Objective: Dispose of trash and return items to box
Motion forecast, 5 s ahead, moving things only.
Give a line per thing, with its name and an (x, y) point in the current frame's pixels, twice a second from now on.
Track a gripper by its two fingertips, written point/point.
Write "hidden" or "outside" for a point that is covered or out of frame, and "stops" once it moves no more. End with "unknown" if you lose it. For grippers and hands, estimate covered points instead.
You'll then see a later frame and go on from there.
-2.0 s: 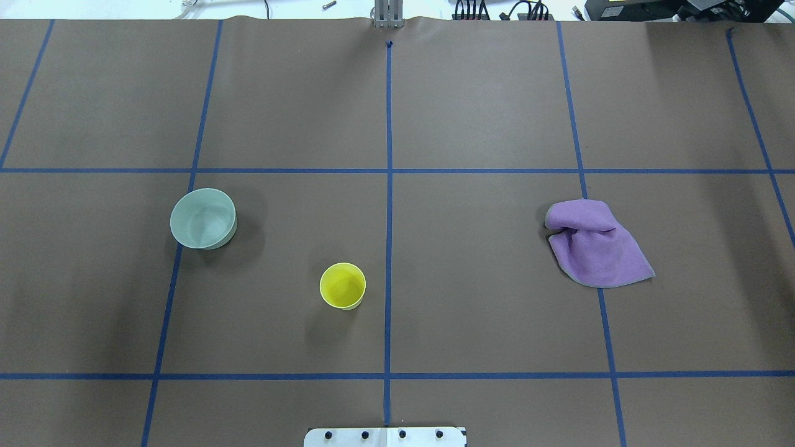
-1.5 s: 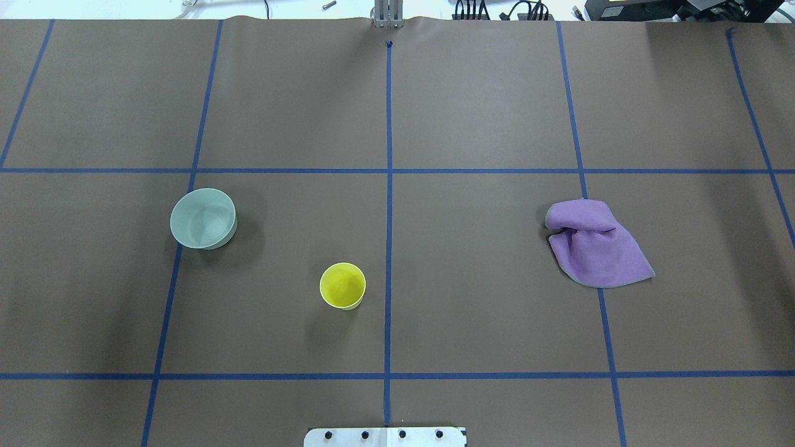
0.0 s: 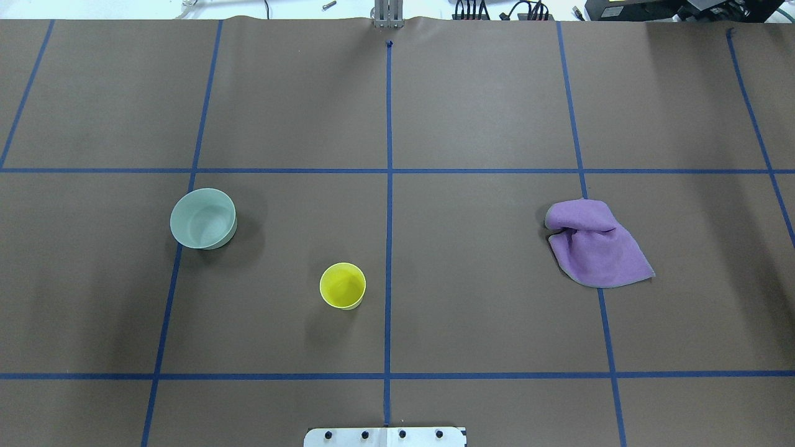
pale green bowl: (204, 219) (204, 219) (204, 219) (204, 219) (204, 219) (204, 219) (209, 218) (216, 217) (163, 175) (59, 144) hidden
robot's left gripper: outside outside outside outside/(29, 139) (100, 201)/(145, 186) (158, 225)/(198, 212) (187, 229)/(205, 224) (191, 230)/(192, 230) (132, 189)/(133, 188) outside outside
robot's right gripper: outside outside outside outside outside outside outside (794, 145)/outside (724, 164)/(766, 158) (622, 208)/(656, 191) (581, 240)/(612, 221)

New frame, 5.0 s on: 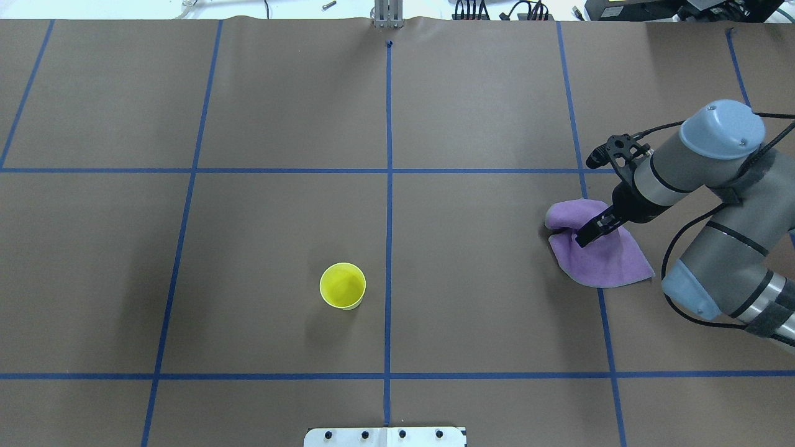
purple cloth: (598, 245) (597, 233) (629, 203) (673, 176) (712, 160) (761, 144) (786, 145) hidden hidden hidden hidden
robot's left gripper: outside outside outside outside outside outside outside (84, 151)/(134, 129) (238, 230)/(287, 214) (279, 275)/(327, 262) (300, 289)/(345, 278)
robot's right gripper: (580, 241)/(612, 223) (593, 232)/(600, 228) (637, 191)/(639, 190) (681, 166)/(683, 165) (723, 151)/(725, 151) (794, 133)/outside outside outside outside outside outside

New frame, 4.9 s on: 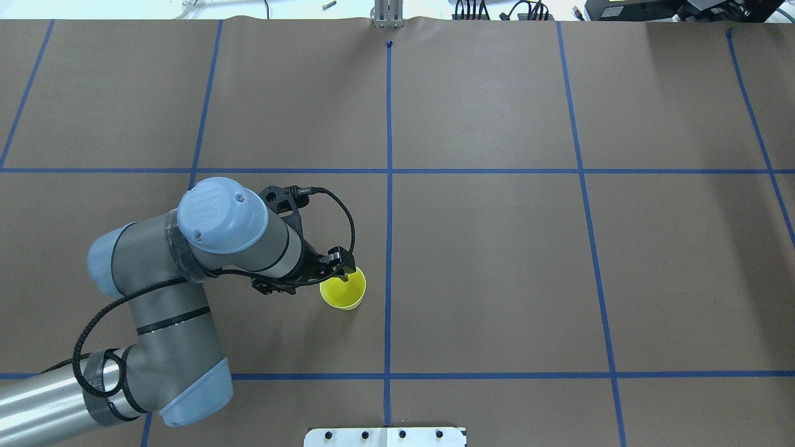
yellow cup: (343, 286) (347, 286) (341, 256) (314, 202) (245, 126) (76, 84) hidden hidden hidden hidden hidden
robot's left gripper: (296, 288)/(343, 276) (317, 292)/(341, 286) (330, 276)/(331, 276) (304, 216)/(305, 216) (226, 136)/(227, 135) (32, 77)/(33, 77) outside outside outside outside outside
robot's right gripper: outside outside outside outside outside outside outside (774, 157)/outside stops

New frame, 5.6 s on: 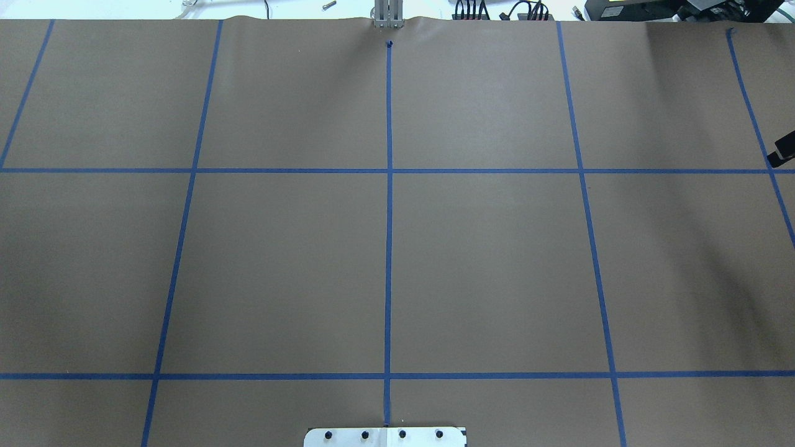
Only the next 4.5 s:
robot's right gripper: (773, 161)/outside (772, 159)/outside (787, 162)/outside outside outside outside stops

